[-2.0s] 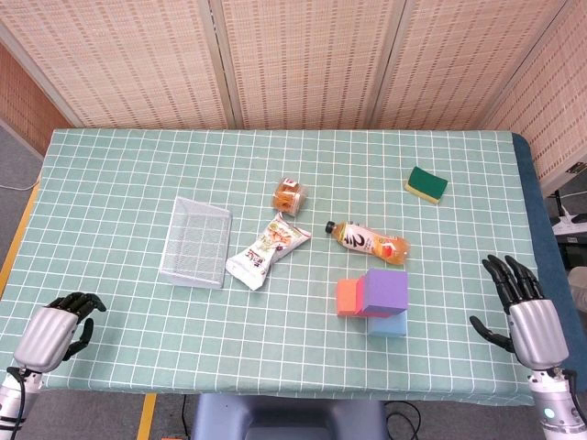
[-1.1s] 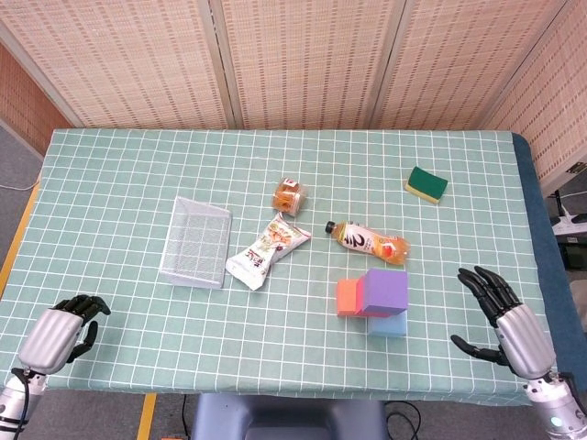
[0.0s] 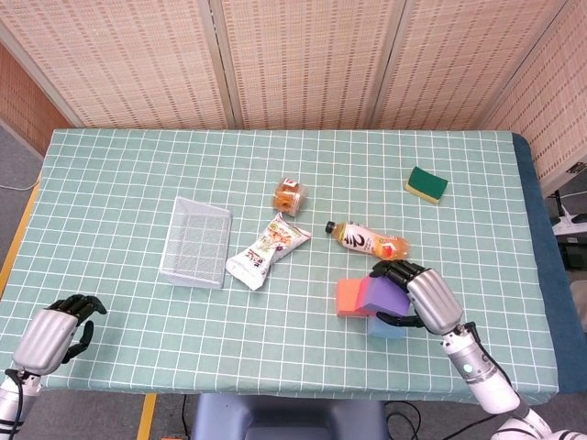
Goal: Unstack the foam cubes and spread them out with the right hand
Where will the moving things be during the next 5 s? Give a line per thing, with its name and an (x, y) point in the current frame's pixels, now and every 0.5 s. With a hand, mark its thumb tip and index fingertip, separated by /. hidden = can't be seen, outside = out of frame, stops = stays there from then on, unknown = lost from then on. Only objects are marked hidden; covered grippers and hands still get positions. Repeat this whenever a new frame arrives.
purple foam cube: (385, 296) (440, 274) (488, 280) (486, 322) stops
pink foam cube: (377, 293) (377, 293) (377, 293) (377, 293) (377, 293) (383, 290) (426, 264) (480, 254) (523, 264) (514, 267) (514, 267)
green foam cube: hidden (392, 285) (392, 285) (392, 285) (392, 285) (392, 285) (392, 285) (392, 285) (392, 285) (390, 285) (380, 287)
right robot hand: (378, 314)/(371, 274) (429, 285)/(432, 248) (475, 294)/(479, 253) (444, 322)/(439, 264) (402, 328)/(391, 271) (388, 312)/(378, 270) (426, 287)/(431, 262) (466, 275)/(471, 247) (443, 301)/(443, 246) (425, 323)/(416, 268) (404, 330)/(390, 276)

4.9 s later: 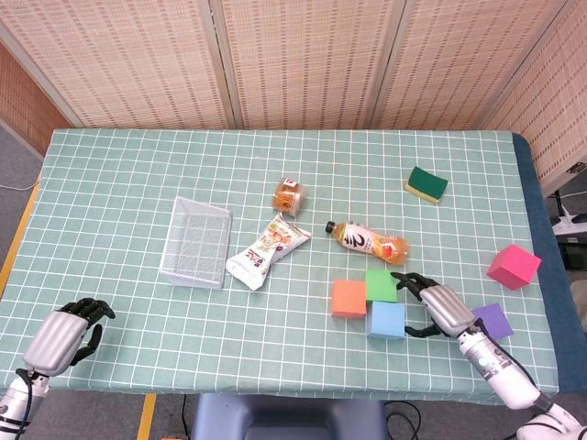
light blue foam cube: (385, 320) (382, 324) (386, 321) (411, 299) (442, 275) (457, 260) (449, 256) stops
green foam cube: (381, 287) (373, 290) (368, 288) (374, 277) (377, 272) (377, 272) (377, 272) (377, 272) (382, 282) (383, 299) (394, 316)
orange foam cube: (349, 299) (340, 299) (333, 298) stops
right robot hand: (405, 328)/(392, 274) (399, 342)/(381, 288) (398, 344)/(381, 291) (416, 319)/(407, 276) (442, 294)/(442, 256) (457, 282)/(461, 236) (422, 314)/(416, 258) (394, 302)/(380, 251) (393, 298)/(381, 261) (394, 312)/(383, 280) (405, 329)/(394, 297)

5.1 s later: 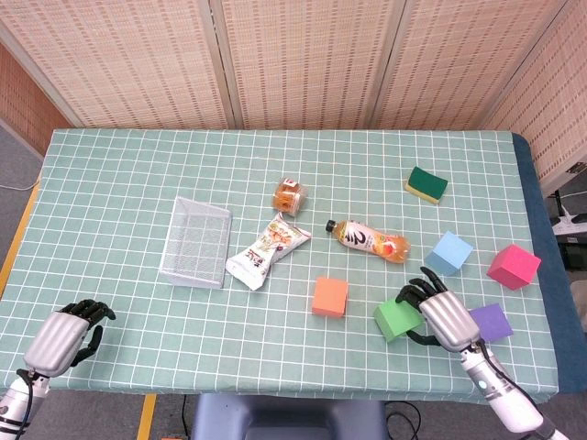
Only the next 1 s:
green foam cube: (397, 319) (411, 330) (414, 333)
right robot hand: (408, 332)/(397, 301) (423, 343)/(405, 295) (456, 325)/(458, 269)

